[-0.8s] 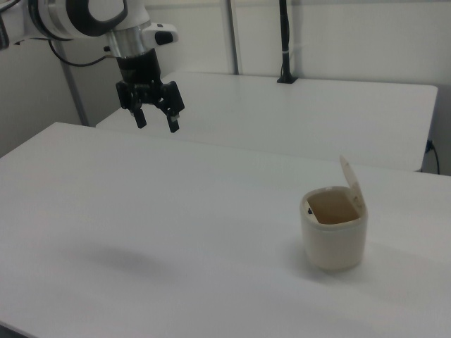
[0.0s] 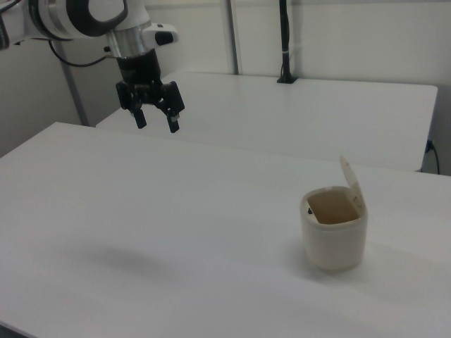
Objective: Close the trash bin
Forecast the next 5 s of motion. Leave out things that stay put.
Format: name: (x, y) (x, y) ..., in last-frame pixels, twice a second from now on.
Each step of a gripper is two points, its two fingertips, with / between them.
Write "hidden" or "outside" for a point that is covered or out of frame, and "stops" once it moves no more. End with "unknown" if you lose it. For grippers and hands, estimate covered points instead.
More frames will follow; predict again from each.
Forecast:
cream trash bin lid: (353, 184) (353, 184) (353, 184) (353, 184) (353, 184) (353, 185) (352, 186) (351, 188) (343, 196) (335, 204) (335, 205)
gripper: (175, 131)/(145, 127) (172, 133)/(149, 131) (163, 136)/(160, 136) (187, 134)/(187, 134) (264, 133)/(263, 132) (345, 142)/(344, 142) (371, 156)/(370, 156) (360, 167)/(360, 167) (341, 186)/(341, 186) (326, 203)/(325, 202) (325, 205)/(325, 204)

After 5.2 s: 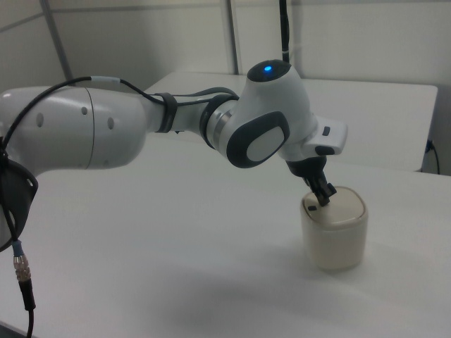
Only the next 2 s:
gripper: (326, 203)/(326, 203) (271, 150)/(271, 149) (189, 129)/(189, 129) (152, 134)/(148, 134) (162, 134)/(137, 132)

